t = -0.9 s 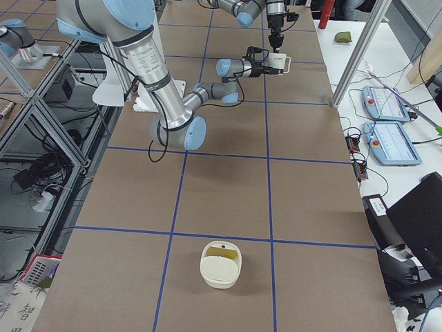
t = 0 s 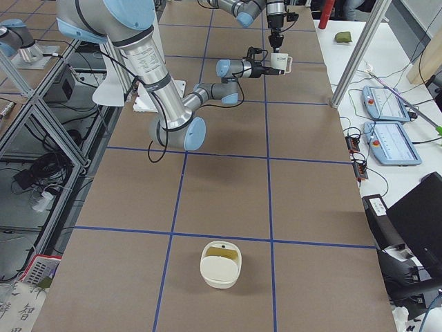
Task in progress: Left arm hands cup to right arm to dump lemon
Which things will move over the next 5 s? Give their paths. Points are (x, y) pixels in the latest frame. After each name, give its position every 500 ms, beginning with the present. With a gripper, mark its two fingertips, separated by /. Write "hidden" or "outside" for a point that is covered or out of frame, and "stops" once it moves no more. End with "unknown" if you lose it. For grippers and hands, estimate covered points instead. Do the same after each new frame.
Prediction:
white mug: (280, 64) (280, 64) (280, 65) (280, 63) (282, 58) (280, 52) (273, 44) (263, 37) (254, 34) (251, 34) (249, 35)
robot's left gripper: (276, 57)/(277, 57) (276, 57)/(277, 57) (276, 57)/(277, 57) (278, 57)/(278, 57) (280, 53)/(281, 53) (281, 46)/(281, 46) (274, 36)/(274, 36) (264, 30)/(263, 30) (254, 27)/(254, 27) (251, 27)/(251, 27) (251, 27)/(251, 28)
robot's right gripper: (274, 71)/(284, 72) (270, 72)/(280, 73) (260, 71)/(269, 73) (253, 69)/(262, 71) (262, 69)/(270, 72) (280, 77)/(288, 81) (293, 88)/(304, 96) (296, 100)/(307, 111) (301, 112)/(315, 123) (303, 120)/(318, 135) (300, 133)/(315, 149)

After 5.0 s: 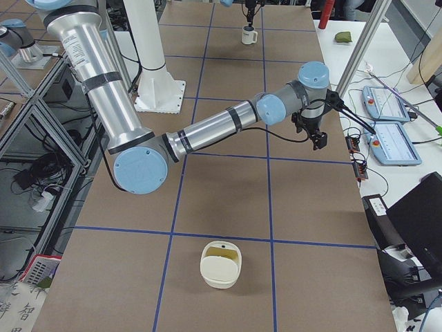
robot's left gripper: (251, 27)/(251, 28) (256, 16)/(252, 22) outside/(253, 1) outside outside outside outside stops
robot's right gripper: (300, 133)/(315, 149) (294, 147)/(309, 164) (295, 159)/(307, 179) (280, 182)/(288, 205) (260, 203)/(264, 227) (248, 206)/(251, 230) (248, 207)/(251, 231) stops

